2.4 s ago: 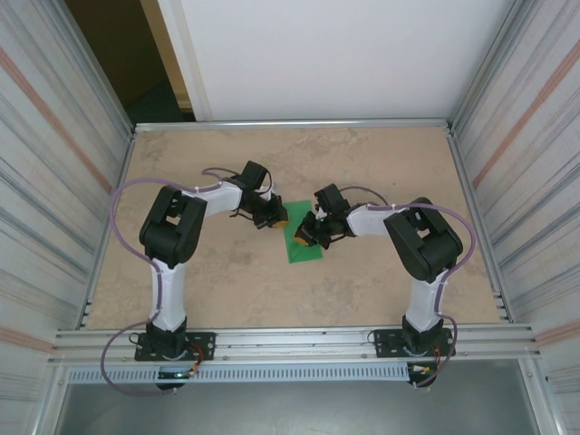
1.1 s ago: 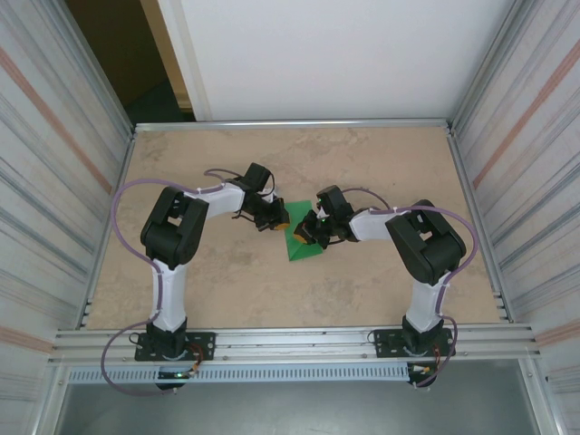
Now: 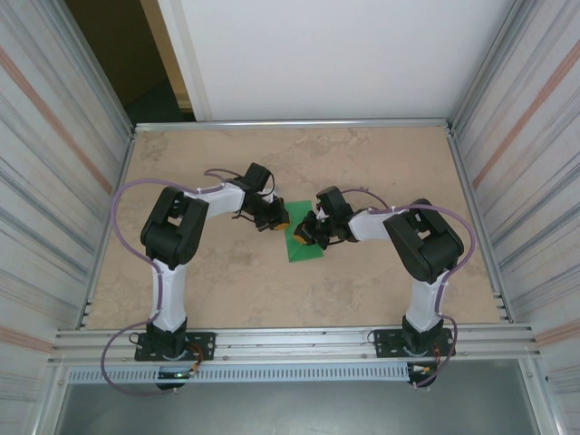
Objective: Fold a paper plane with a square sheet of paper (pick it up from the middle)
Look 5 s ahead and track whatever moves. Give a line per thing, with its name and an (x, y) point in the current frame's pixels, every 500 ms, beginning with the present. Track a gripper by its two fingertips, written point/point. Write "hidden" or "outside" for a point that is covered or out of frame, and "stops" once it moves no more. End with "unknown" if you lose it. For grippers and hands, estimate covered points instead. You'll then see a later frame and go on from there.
robot's left gripper: (289, 226)/(290, 225) (289, 226)/(290, 225) (289, 226)/(290, 225) (289, 226)/(290, 225) (287, 225)/(288, 224) (265, 215)/(270, 211) (278, 225)/(279, 225) (290, 231)/(290, 231) stops

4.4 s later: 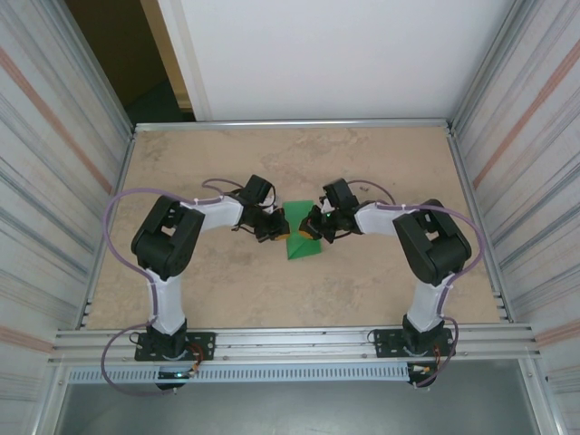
robot's left gripper: (289, 235)/(289, 235) (289, 235)/(289, 235) (289, 234)/(290, 234) (292, 222)/(292, 222) (295, 242)/(295, 242) (294, 246)/(294, 246) (291, 247)/(292, 246) (289, 248)/(290, 248) (287, 251)/(287, 251) (276, 256)/(277, 256) (290, 250)/(291, 250)

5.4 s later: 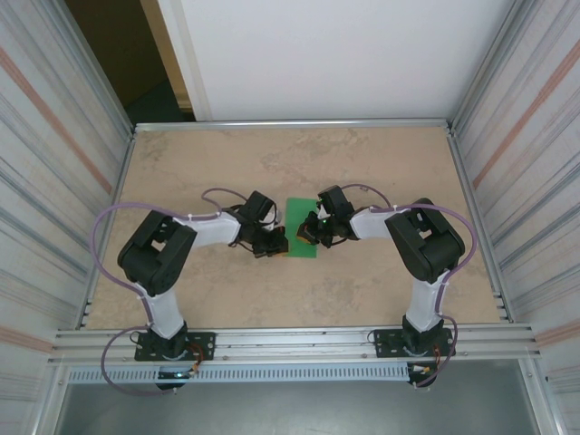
robot's left gripper: (287, 253)/(287, 253) (283, 252)/(284, 252) (287, 250)/(288, 249) (287, 250)/(287, 250) (286, 250)/(287, 250) (286, 250)/(287, 250) (291, 230)/(294, 228) (288, 233)/(291, 231) (288, 233)/(291, 231) (288, 233)/(291, 231) (281, 227)/(285, 225)
robot's right gripper: (298, 236)/(299, 236) (298, 236)/(299, 236) (299, 235)/(300, 236) (293, 240)/(294, 240) (297, 240)/(297, 240) (326, 219)/(327, 220) (312, 225)/(323, 232) (306, 230)/(315, 237) (305, 231)/(309, 235) (302, 226)/(306, 229) (303, 226)/(303, 226)

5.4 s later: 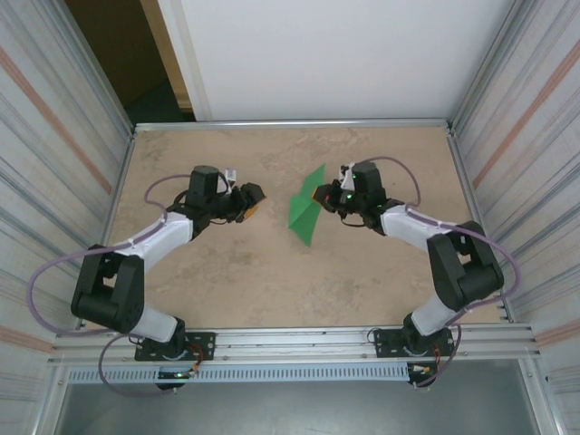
folded green paper: (307, 206) (298, 178) (296, 178) (296, 178) (284, 182) (261, 181) (263, 206) (280, 216) (279, 216) (280, 216) (291, 221)
robot's left gripper: (258, 207)/(267, 197) (278, 201)/(288, 187) (288, 195)/(292, 189) (290, 191)/(291, 190) (280, 192)/(280, 192) (255, 195)/(256, 195) (260, 214)/(260, 214) (280, 226)/(295, 228) (233, 221)/(257, 209) (232, 222)/(254, 208) (242, 223)/(261, 210)
robot's right gripper: (311, 195)/(312, 196) (305, 172)/(305, 173) (303, 172)/(303, 173) (305, 173)/(307, 178) (338, 169)/(347, 182) (351, 179)/(364, 192) (355, 186)/(369, 199) (351, 191)/(365, 203) (286, 216)/(295, 220) (279, 226)/(288, 229) (292, 232)/(301, 232)

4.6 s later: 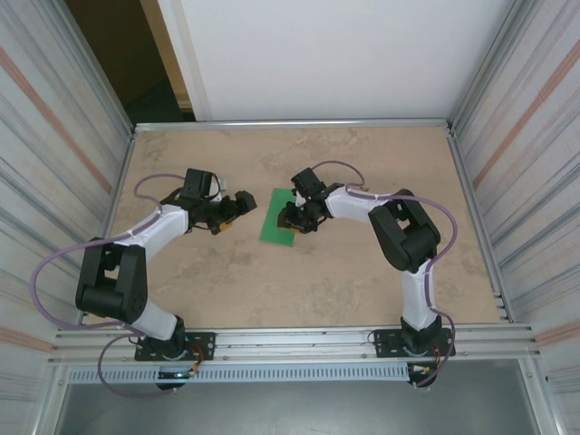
folded green paper: (281, 217) (292, 222) stops
robot's left gripper: (233, 222)/(255, 208) (246, 226)/(265, 213) (267, 237)/(282, 228) (275, 243)/(283, 238) (280, 239)/(287, 235) (280, 236)/(288, 231) (285, 232)/(291, 228) stops
robot's right gripper: (281, 226)/(290, 228) (296, 233)/(305, 234) (301, 228)/(307, 231) (303, 229)/(309, 232) (304, 229)/(309, 232) (304, 228)/(309, 231) (304, 229)/(309, 231) (304, 228)/(310, 231) (303, 218)/(319, 221) (289, 241)/(305, 228) (288, 246)/(300, 230)

